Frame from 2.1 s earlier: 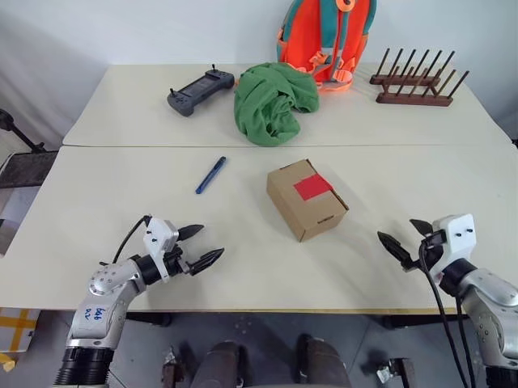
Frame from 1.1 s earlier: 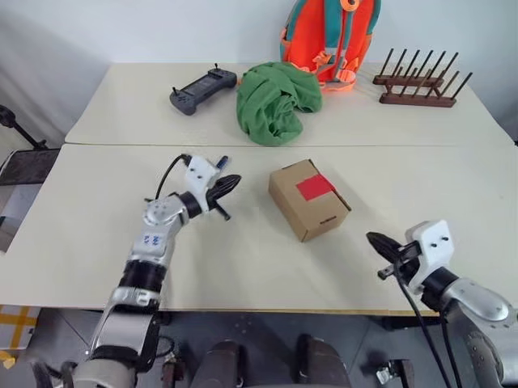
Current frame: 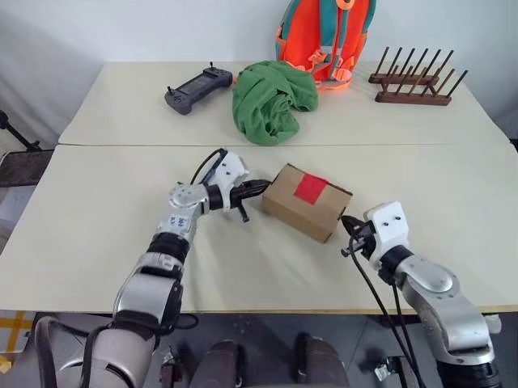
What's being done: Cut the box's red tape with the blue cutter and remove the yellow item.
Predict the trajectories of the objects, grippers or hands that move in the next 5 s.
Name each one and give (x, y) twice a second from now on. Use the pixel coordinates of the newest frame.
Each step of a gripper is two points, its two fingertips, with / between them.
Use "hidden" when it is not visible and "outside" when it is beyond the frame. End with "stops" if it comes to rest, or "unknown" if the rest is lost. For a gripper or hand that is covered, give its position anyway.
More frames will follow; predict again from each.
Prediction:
cardboard box with red tape: (307, 203) (307, 217) (307, 222) (306, 223) (306, 223) (306, 223) (299, 223) (299, 223) (296, 221) stops
blue cutter: (210, 175) (211, 175) (210, 175) (208, 175) (208, 175) (209, 175) (202, 175) (201, 176) (199, 176) (194, 181) (188, 208)
left gripper: (270, 182)/(270, 184) (269, 196)/(269, 198) (237, 179)/(245, 189) (180, 152)/(201, 175) (108, 220)/(133, 234) (121, 186)/(148, 202) (185, 165)/(205, 180) (191, 175)/(205, 186) (193, 179)/(200, 185) (190, 187)/(192, 190) (180, 212)/(182, 217)
right gripper: (341, 218)/(343, 216) (342, 235)/(344, 232) (365, 238)/(379, 229) (403, 230)/(438, 211) (394, 215)/(428, 199) (381, 208)/(414, 190) (374, 205)/(408, 188) (374, 209)/(411, 192) (375, 205)/(412, 189) (372, 201)/(409, 183) (349, 187)/(383, 159)

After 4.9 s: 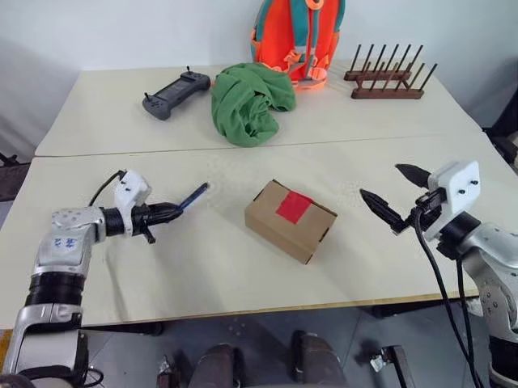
cardboard box with red tape: (291, 221) (293, 221) (292, 221) (293, 219) (294, 216) stops
blue cutter: (187, 201) (197, 231) (209, 259) (213, 271) (212, 272) (211, 273) (211, 273) (213, 276) stops
left gripper: (180, 207)/(183, 211) (187, 233)/(189, 238) (197, 259)/(197, 266) (201, 269)/(200, 277) (200, 270)/(199, 277) (199, 271)/(198, 278) (200, 271)/(199, 278) (202, 273)/(200, 281) stops
right gripper: (359, 189)/(395, 165) (307, 217)/(329, 198) (254, 254)/(261, 247) (233, 267)/(234, 264) (234, 263)/(234, 260) (235, 259)/(235, 257) (230, 260)/(230, 258) (232, 266)/(233, 264) (230, 269)/(231, 266) (236, 270)/(237, 268) (237, 269)/(237, 266)

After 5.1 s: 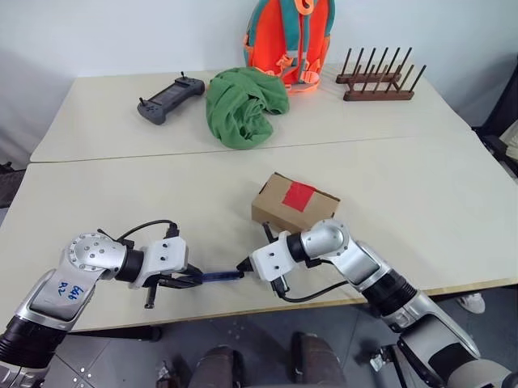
blue cutter: (215, 276) (217, 275) (219, 273) (220, 272) (222, 270) (223, 267) stops
left gripper: (203, 274)/(202, 282) (206, 272)/(205, 280) (207, 270)/(206, 279) (209, 270)/(208, 279) (211, 268)/(210, 276) (211, 265)/(210, 274) stops
right gripper: (236, 268)/(237, 266) (227, 261)/(227, 259) (232, 267)/(233, 264) (228, 267)/(228, 265) (227, 266)/(228, 264) (238, 269)/(238, 266) (236, 268)/(237, 265) (237, 263)/(237, 261) (239, 269)/(240, 266) (233, 270)/(233, 267) (241, 264)/(241, 261)

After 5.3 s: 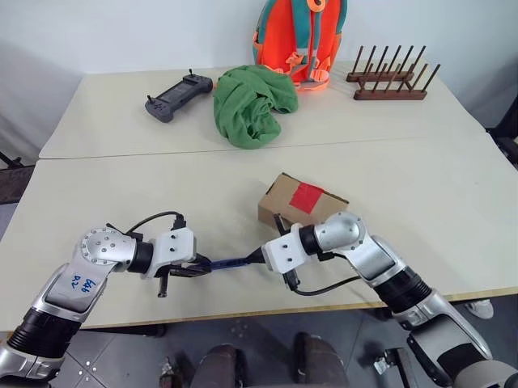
blue cutter: (223, 264) (223, 264) (222, 264) (223, 264) (222, 256) (202, 205) (226, 179) (238, 179) (240, 181) (251, 165) (273, 129)
left gripper: (212, 262)/(211, 271) (211, 263)/(211, 271) (211, 263)/(210, 271) (211, 263)/(210, 271) (212, 255)/(211, 263) (191, 207)/(193, 215) (217, 181)/(221, 191) (236, 178)/(239, 187) (235, 180)/(238, 190) (207, 150)/(229, 184) (182, 185)/(200, 213)
right gripper: (245, 260)/(246, 258) (235, 262)/(236, 260) (221, 270)/(222, 268) (219, 272)/(219, 268) (253, 225)/(253, 210) (261, 188)/(274, 152) (243, 165)/(258, 145) (236, 179)/(239, 175) (240, 179)/(243, 174) (250, 164)/(252, 160) (270, 129)/(271, 124)

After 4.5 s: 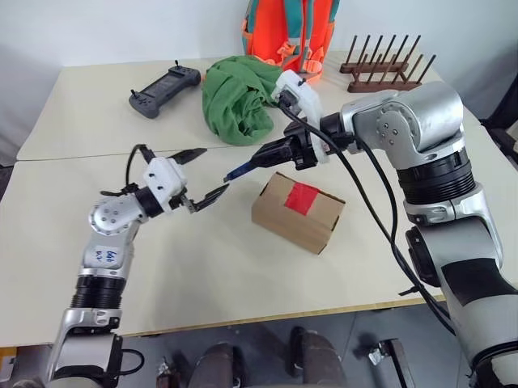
cardboard box with red tape: (299, 213) (301, 213) (302, 213) (306, 213) (304, 212) (304, 212) (305, 212) (308, 212) stops
blue cutter: (251, 165) (273, 129) (319, 134) (329, 144) (331, 160) (326, 169) (323, 171) (331, 176) (342, 182) (327, 169) (324, 172)
left gripper: (207, 150)/(229, 184) (182, 185)/(200, 213) (254, 192)/(254, 195) (290, 192)/(290, 195) stops
right gripper: (250, 164)/(252, 160) (270, 129)/(271, 124) (321, 136)/(322, 129) (329, 145)/(331, 139) (332, 161)/(333, 155) (327, 170)/(328, 164) (324, 172)/(325, 166) (332, 177)/(333, 170) (341, 183)/(342, 177) (329, 170)/(330, 164) (326, 173)/(327, 167)

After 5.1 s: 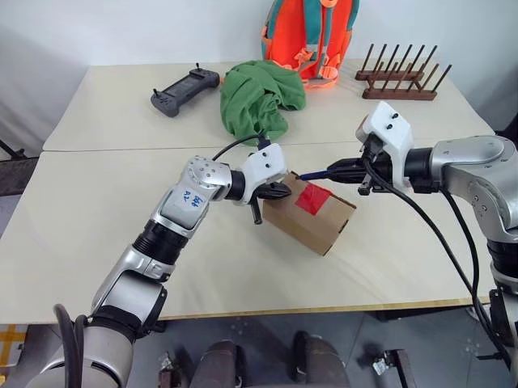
cardboard box with red tape: (309, 213) (311, 209) (312, 209) (312, 209) (312, 213) (314, 217) (313, 221) stops
blue cutter: (325, 174) (325, 171) (324, 166) (329, 175) (340, 182) (346, 188) (347, 190) (345, 190) (347, 190) (349, 192) (350, 196)
left gripper: (291, 191)/(291, 193) (291, 191)/(291, 193) (291, 191)/(291, 193) (291, 191)/(291, 193) (291, 192)/(291, 194) (291, 191)/(291, 193) (291, 190)/(291, 192) (298, 199)/(298, 201) (303, 203)/(303, 205) stops
right gripper: (326, 175)/(327, 168) (326, 172)/(328, 166) (325, 167)/(326, 160) (329, 175)/(329, 169) (341, 185)/(345, 179) (349, 192)/(354, 183) (351, 194)/(356, 185) (346, 194)/(351, 186) (348, 194)/(354, 187) (353, 198)/(359, 189) (354, 203)/(362, 193)

